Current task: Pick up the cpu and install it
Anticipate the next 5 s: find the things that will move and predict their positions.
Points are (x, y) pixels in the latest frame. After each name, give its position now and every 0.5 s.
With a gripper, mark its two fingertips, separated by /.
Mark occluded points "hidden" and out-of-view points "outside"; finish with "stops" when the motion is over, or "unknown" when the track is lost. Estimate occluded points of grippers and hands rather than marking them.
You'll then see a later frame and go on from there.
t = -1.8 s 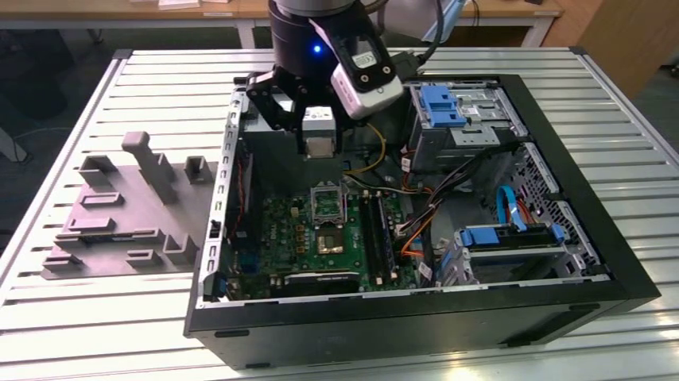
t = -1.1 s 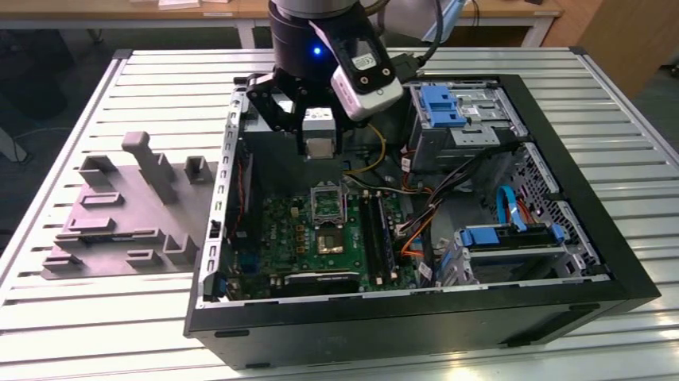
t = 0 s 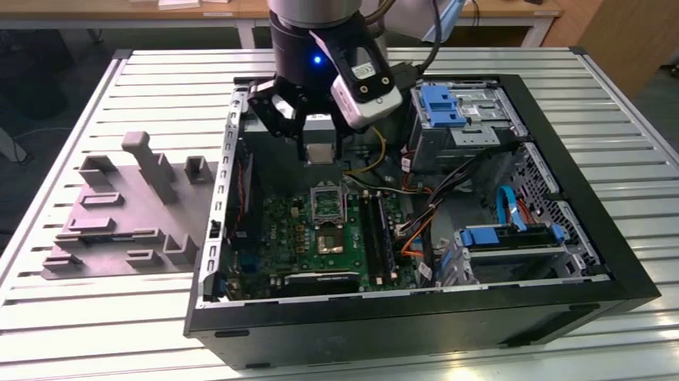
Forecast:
silver square CPU: (319, 153) (320, 156) (320, 159) (320, 162) (320, 162) (320, 163) (320, 163) (320, 164) (320, 166) stops
gripper: (339, 157)/(308, 159) (340, 160)/(309, 162) (340, 163)/(309, 165) (340, 166)/(310, 168) (340, 167)/(310, 169) (340, 167)/(310, 169) (340, 167)/(310, 169) (340, 167)/(310, 169) (340, 170)/(310, 172) (341, 174)/(310, 177) (341, 178)/(311, 180)

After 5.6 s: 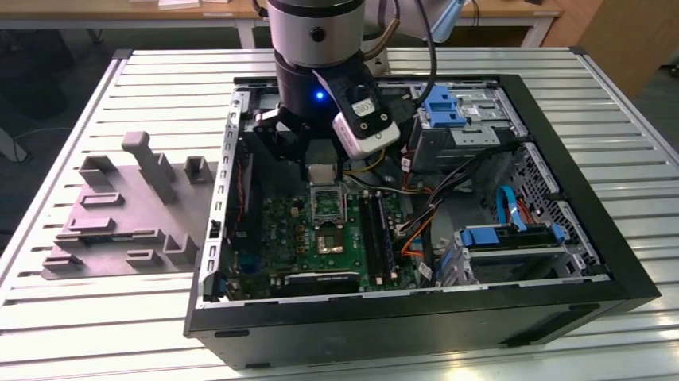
silver square CPU: (321, 174) (321, 174) (321, 177) (322, 181) (323, 185) (324, 188) (325, 191) (326, 193) (326, 195) (326, 197) (328, 200)
gripper: (341, 178)/(311, 180) (341, 178)/(311, 181) (341, 181)/(311, 183) (341, 185)/(311, 187) (342, 190)/(312, 192) (343, 194)/(314, 196) (345, 197)/(316, 199) (345, 197)/(316, 200) (345, 199)/(316, 201) (345, 202)/(317, 204) (347, 205)/(318, 207)

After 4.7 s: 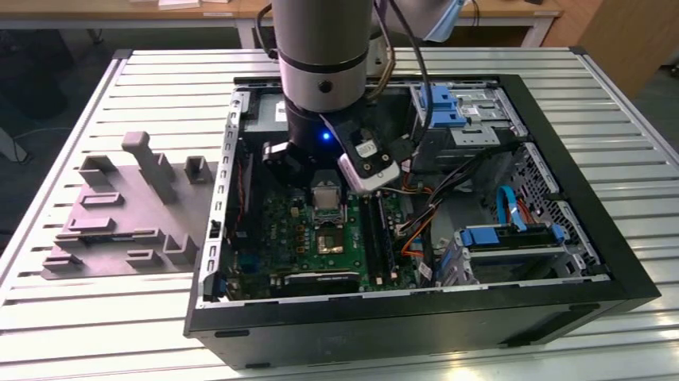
silver square CPU: (327, 198) (329, 201) (330, 205) (330, 209) (330, 213) (330, 214) (330, 214) (330, 216) (330, 219) stops
gripper: (345, 203)/(317, 205) (348, 206)/(320, 208) (349, 209)/(321, 211) (349, 213)/(321, 215) (349, 216)/(322, 218) (349, 217)/(322, 220) (349, 218)/(322, 221) (349, 218)/(322, 221) (350, 222)/(322, 224) (350, 225)/(323, 228) (349, 229)/(323, 231)

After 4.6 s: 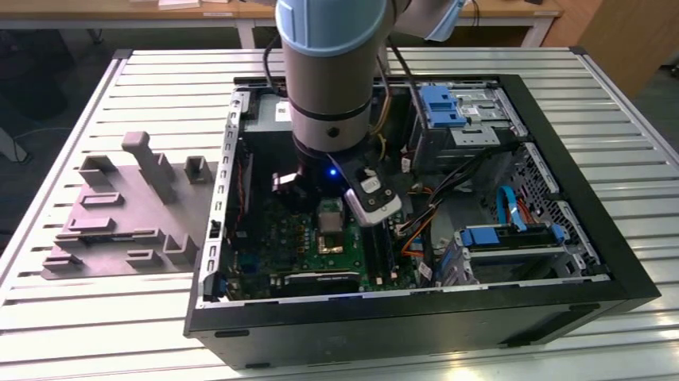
silver square CPU: (330, 221) (330, 224) (330, 227) (331, 230) (331, 233) (331, 236) stops
gripper: (350, 226)/(323, 229) (349, 229)/(323, 232) (349, 233)/(323, 236) (349, 235)/(323, 237) (350, 237)/(324, 239) (349, 241)/(324, 243) stops

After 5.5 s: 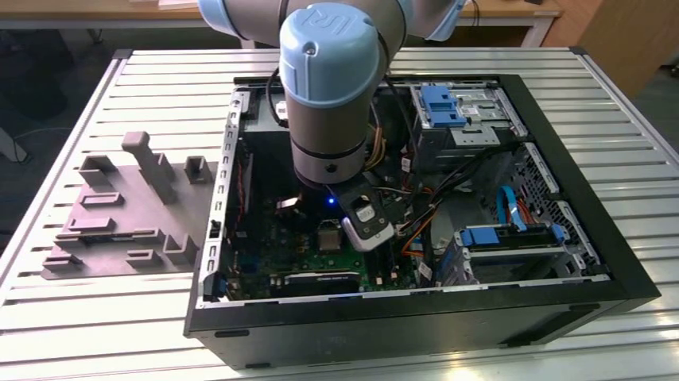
gripper: (348, 244)/(323, 247) (348, 244)/(323, 247) (348, 245)/(323, 247) (348, 245)/(323, 247) (348, 245)/(323, 247) (350, 245)/(322, 247) (351, 244)/(321, 247) (351, 241)/(320, 244) (348, 239)/(323, 241) (341, 240)/(330, 241) (336, 240)/(335, 240)

